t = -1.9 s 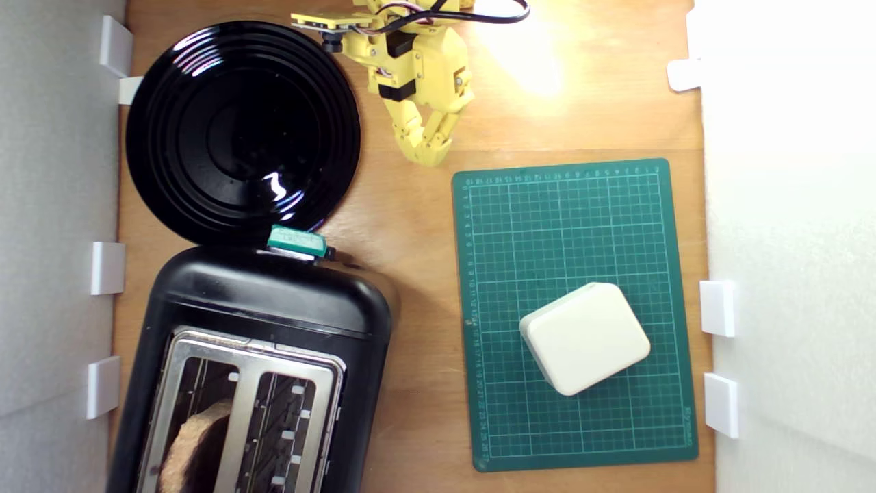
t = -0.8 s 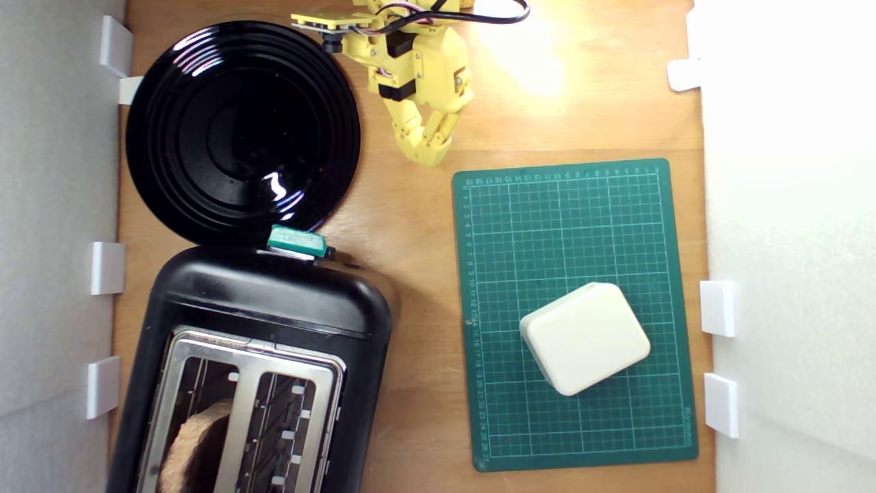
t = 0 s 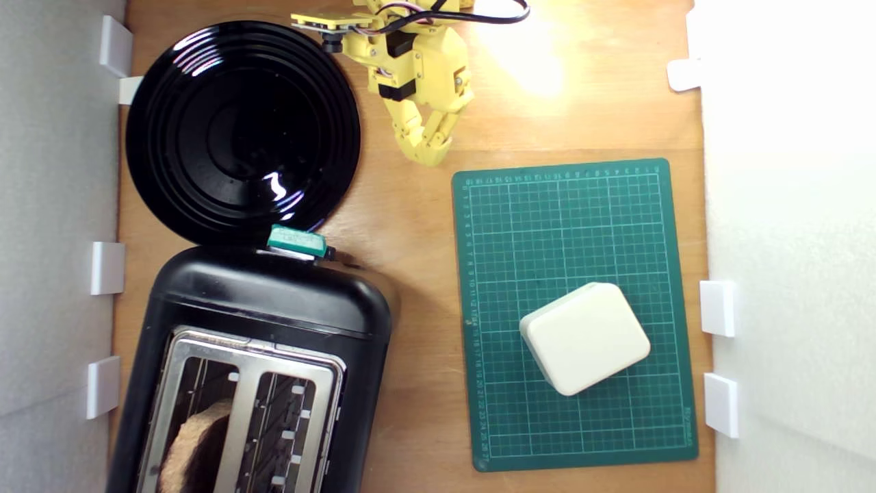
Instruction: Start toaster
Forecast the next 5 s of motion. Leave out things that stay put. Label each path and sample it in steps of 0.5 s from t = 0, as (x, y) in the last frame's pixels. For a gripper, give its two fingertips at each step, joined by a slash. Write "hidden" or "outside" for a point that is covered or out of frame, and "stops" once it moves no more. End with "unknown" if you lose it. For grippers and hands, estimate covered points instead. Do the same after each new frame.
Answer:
slice of bread: (194, 453) (194, 453) (194, 453) (194, 453) (194, 453) (194, 453) (194, 453) (194, 453) (196, 453) (204, 451) (215, 443)
yellow gripper: (418, 160)/(430, 164) (418, 160)/(430, 164) (422, 160)/(433, 164) (404, 158)/(415, 162) (386, 155)/(398, 159) (365, 154)/(378, 158) (343, 174)/(355, 179) (314, 216)/(327, 220) (293, 246)/(307, 250) (293, 250)/(307, 254) (298, 251)/(311, 254)

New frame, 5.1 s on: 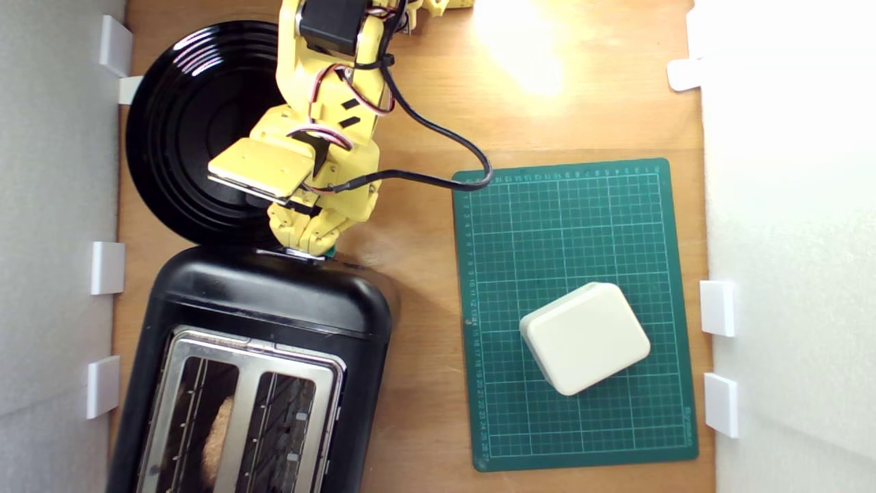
yellow gripper: (300, 251)/(312, 253) (304, 251)/(316, 253) (305, 249)/(318, 253) (305, 249)/(318, 253) (305, 249)/(318, 253) (306, 248)/(319, 252) (311, 236)/(323, 239) (319, 211)/(331, 215) (302, 189)/(316, 197) (371, 156)/(385, 162) (388, 158)/(400, 163)

